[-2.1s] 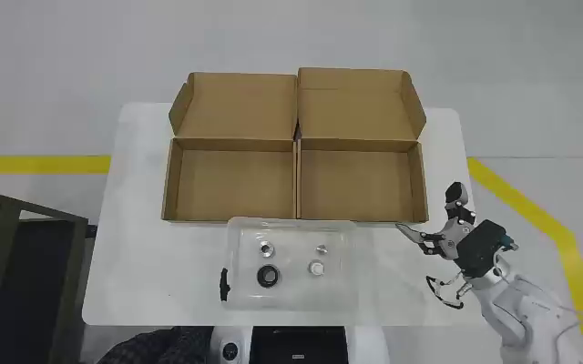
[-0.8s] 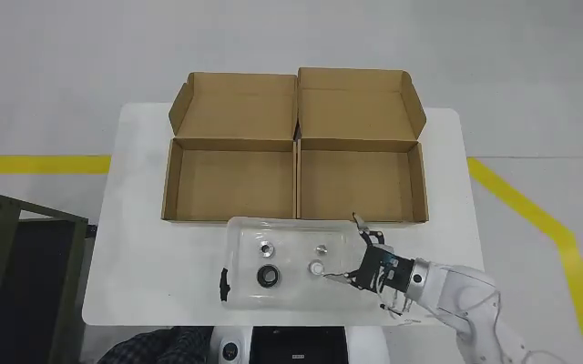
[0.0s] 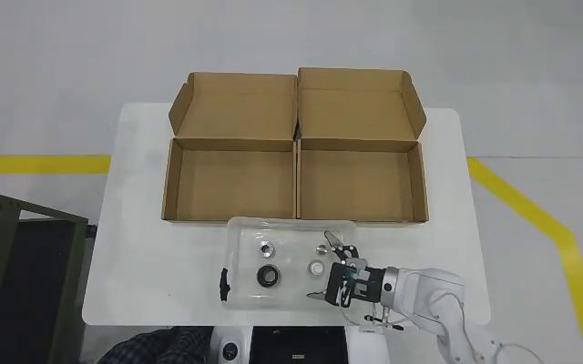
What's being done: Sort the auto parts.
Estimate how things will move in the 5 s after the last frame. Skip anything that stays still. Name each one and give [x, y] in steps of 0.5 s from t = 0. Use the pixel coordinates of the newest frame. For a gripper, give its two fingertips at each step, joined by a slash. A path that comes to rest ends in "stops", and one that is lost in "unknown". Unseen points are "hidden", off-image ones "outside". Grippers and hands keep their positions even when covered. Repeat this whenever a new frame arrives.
small white-capped plastic bottle: [316, 268] [315, 268] [314, 268] [320, 249] [326, 230] [329, 206] [334, 177] [325, 158] [321, 159] [322, 164] [322, 165]
robot's right gripper: [308, 298]/[323, 234] [307, 282]/[315, 247] [307, 276]/[311, 257] [307, 271]/[312, 250] [323, 235]/[329, 217] [324, 210]/[331, 193] [328, 178]/[338, 164] [317, 158]/[329, 147] [311, 158]/[323, 147] [302, 177]/[333, 146] [314, 185]/[355, 139]

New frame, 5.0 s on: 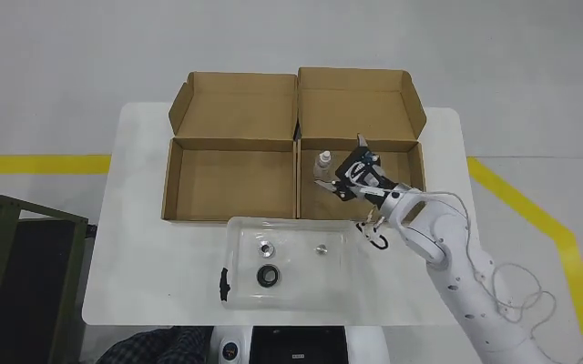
small metal part with yellowish base: [321, 249] [321, 249] [321, 249] [321, 249] [321, 249] [321, 249] [318, 249] [308, 247] [303, 235] [313, 221] [325, 207]
robot's right gripper: [314, 185]/[355, 139] [318, 245]/[343, 184] [316, 281]/[329, 218] [315, 287]/[325, 227] [314, 285]/[322, 231] [314, 275]/[321, 233] [314, 253]/[316, 247] [299, 255]/[301, 247] [296, 240]/[299, 231] [309, 224]/[313, 215] [322, 210]/[326, 202]

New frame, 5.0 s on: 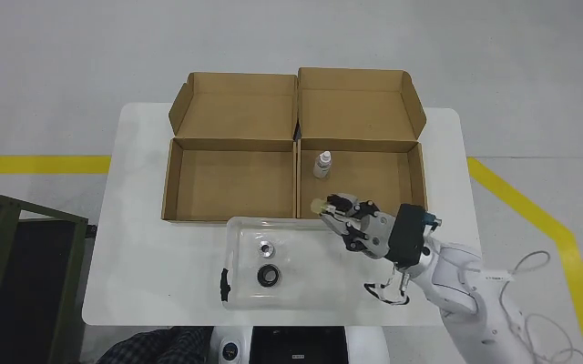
small metal part with yellowish base: [325, 207] [336, 193] [347, 179] hidden hidden hidden [338, 176] stops
robot's right gripper: [322, 210]/[326, 202] [330, 188]/[335, 181] [336, 180]/[340, 174] [334, 178]/[338, 173] [328, 182]/[338, 169] [327, 189]/[357, 148] [315, 219]/[347, 162] [289, 261]/[309, 196] [275, 260]/[282, 222] [273, 255]/[279, 224] [270, 259]/[275, 229]

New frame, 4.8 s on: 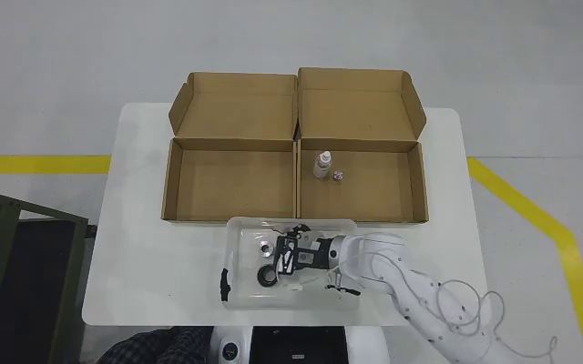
silver metal bushing: [266, 249] [266, 249] [266, 249] [263, 249] [266, 241] [308, 224] [331, 209] [309, 204] [288, 199] hidden hidden
robot's right gripper: [272, 257]/[277, 227] [266, 261]/[270, 232] [262, 263]/[265, 237] [259, 258]/[261, 241] [261, 250]/[265, 231] [298, 233]/[304, 212] [319, 218]/[326, 199] [309, 215]/[317, 196] [278, 211]/[286, 193] [264, 186]/[272, 170] [261, 174]/[269, 160]

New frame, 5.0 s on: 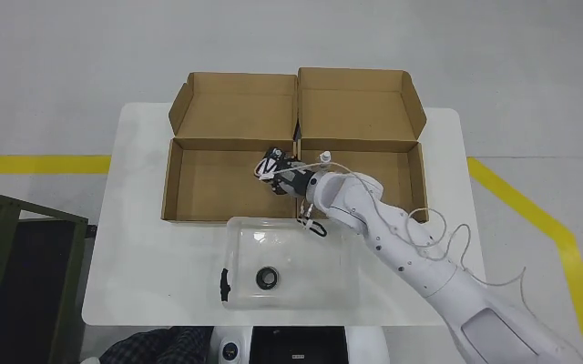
black cylindrical sleeve: [267, 278] [267, 278] [267, 278] [267, 278] [267, 278] [267, 278] [267, 278] [267, 278] [266, 275] [265, 272] [270, 264]
robot's right gripper: [261, 174]/[269, 160] [263, 172]/[271, 159] [259, 174]/[270, 154] [250, 177]/[262, 152] [249, 229]/[263, 186] [264, 267]/[276, 221] [273, 291]/[281, 243] [272, 297]/[278, 248] [264, 298]/[267, 252] [258, 288]/[260, 257] [257, 281]/[260, 252]

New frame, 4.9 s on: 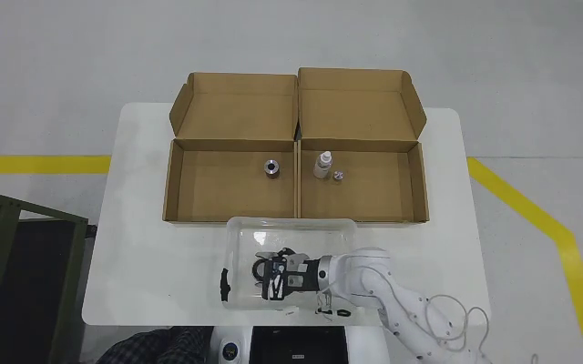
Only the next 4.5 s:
black cylindrical sleeve: [264, 270] [286, 248] [308, 227] [328, 207] [315, 204] [298, 200] [279, 189] [273, 185] [271, 189] [271, 190]
robot's right gripper: [256, 284]/[259, 255] [264, 267]/[270, 237] [291, 237]/[302, 208] [317, 219]/[330, 191] [315, 214]/[327, 187] [285, 211]/[298, 184] [264, 198]/[277, 174] [263, 194]/[274, 172] [261, 198]/[271, 176] [260, 206]/[277, 169]

